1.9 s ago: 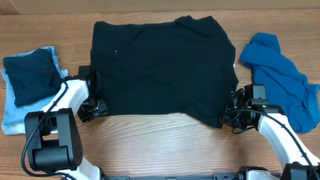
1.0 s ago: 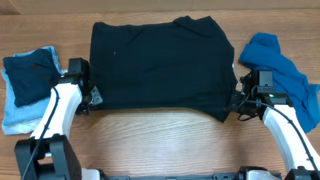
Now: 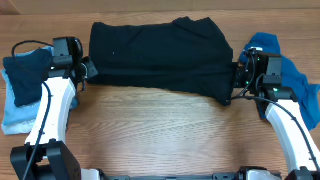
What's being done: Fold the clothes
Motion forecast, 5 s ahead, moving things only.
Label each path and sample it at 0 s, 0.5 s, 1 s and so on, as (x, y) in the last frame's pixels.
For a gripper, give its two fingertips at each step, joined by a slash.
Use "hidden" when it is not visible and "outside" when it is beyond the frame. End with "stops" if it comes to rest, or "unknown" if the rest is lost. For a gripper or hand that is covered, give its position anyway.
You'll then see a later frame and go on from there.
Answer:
robot's left gripper: (86, 70)/(89, 69) (91, 76)/(93, 75) (91, 79)/(94, 78) (91, 82)/(94, 81) (91, 83)/(94, 82) (91, 84)/(94, 83) (91, 84)/(94, 83) (91, 85)/(94, 83) (90, 83)/(97, 81) (104, 85)/(109, 83) (104, 85)/(107, 84)
robot's right gripper: (236, 73)/(236, 73) (231, 68)/(231, 68) (231, 72)/(237, 72) (221, 93)/(226, 93) (225, 86)/(227, 87) (237, 82)/(245, 84) (231, 89)/(232, 90) (235, 97)/(240, 98) stops

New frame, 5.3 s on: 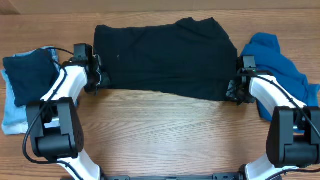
black t-shirt: (167, 60) (167, 60) (166, 61) (166, 62) (165, 64) (163, 67) (164, 68) (165, 68) (165, 68) (166, 67) (166, 65)
robot's left gripper: (106, 83)/(106, 83) (94, 65)/(102, 63) (88, 69)/(96, 68) (99, 76)/(104, 75) (96, 90)/(96, 90) (106, 101)/(106, 101) (102, 104)/(102, 104) (102, 104)/(102, 104) (102, 106)/(102, 106) (92, 116)/(94, 115) (91, 98)/(91, 98)
robot's right gripper: (234, 98)/(242, 99) (234, 98)/(242, 100) (234, 98)/(242, 100) (234, 98)/(242, 100) (234, 99)/(242, 100) (234, 98)/(242, 100) (192, 56)/(197, 54) (143, 73)/(145, 71) (148, 69)/(149, 68) (152, 65)/(153, 64) (156, 62)/(162, 58)

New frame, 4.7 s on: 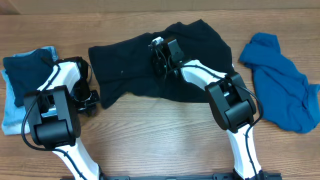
robot's left gripper: (90, 117)/(92, 116) (87, 59)/(88, 59) (112, 66)/(112, 66) (102, 54)/(102, 54) (94, 56)/(95, 56) (93, 55)/(96, 55) (92, 53)/(95, 53) (88, 62)/(101, 64) (94, 69)/(104, 73) (91, 68)/(100, 72) (93, 70)/(100, 72)
robot's right gripper: (154, 64)/(157, 63) (156, 59)/(165, 53) (185, 66)/(192, 63) (185, 65)/(193, 63) (214, 57)/(224, 59) (212, 84)/(221, 85) stops

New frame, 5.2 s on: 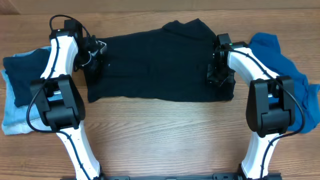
black t-shirt: (162, 65) (162, 65) (161, 65) (161, 65) (162, 65) (162, 65) (164, 69) (167, 73) stops
robot's left gripper: (93, 70)/(100, 73) (102, 76)/(102, 76) (95, 83)/(95, 83) (100, 86)/(100, 86) (94, 77)/(94, 77) (83, 74)/(88, 73) (84, 79)/(92, 78) (76, 55)/(88, 53) (78, 42)/(91, 39) stops
robot's right gripper: (211, 85)/(221, 86) (211, 85)/(221, 86) (211, 85)/(221, 85) (213, 85)/(223, 86) (214, 85)/(224, 86) (214, 85)/(224, 86) (213, 96)/(224, 98) (209, 65)/(227, 66) (204, 45)/(219, 43) (208, 46)/(211, 46) (211, 44)/(211, 44)

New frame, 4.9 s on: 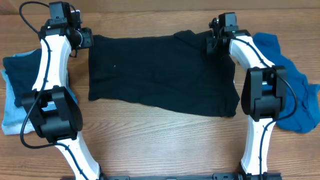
black t-shirt: (166, 73) (166, 73) (166, 73) (166, 73) (166, 75) (167, 78) (167, 81) stops
robot's left gripper: (78, 43)/(92, 40) (78, 39)/(90, 37) (87, 32)/(98, 31) (96, 38)/(99, 38) (92, 41)/(92, 40) (91, 52)/(91, 52) (91, 54)/(92, 54) stops
robot's right gripper: (210, 47)/(210, 47) (213, 40)/(213, 40) (214, 43)/(214, 43) (214, 44)/(214, 44) (218, 42)/(218, 42) (230, 50)/(230, 50) (233, 68)/(233, 68) (232, 78)/(234, 77) (210, 86)/(216, 85) (209, 88)/(209, 88) (215, 89)/(216, 89)

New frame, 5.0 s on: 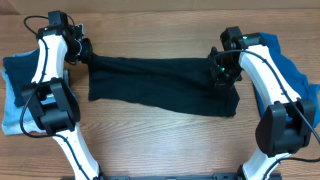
black t-shirt: (167, 83) (167, 83) (167, 84) (167, 84) (164, 83) (160, 83) (159, 83) (159, 83) (159, 83) (158, 84) (158, 87)
robot's left gripper: (90, 55)/(91, 55) (90, 55)/(91, 55) (88, 74)/(93, 72) (92, 53)/(92, 53) (104, 79)/(105, 79) (94, 82)/(99, 80) stops
robot's right gripper: (215, 89)/(216, 89) (214, 85)/(216, 85) (213, 85)/(215, 84) (212, 84)/(215, 83) (212, 84)/(215, 84) (210, 83)/(218, 81) (206, 82)/(218, 82) (192, 106)/(204, 104) (193, 104)/(193, 104) (207, 100)/(207, 100) (209, 108)/(210, 107)

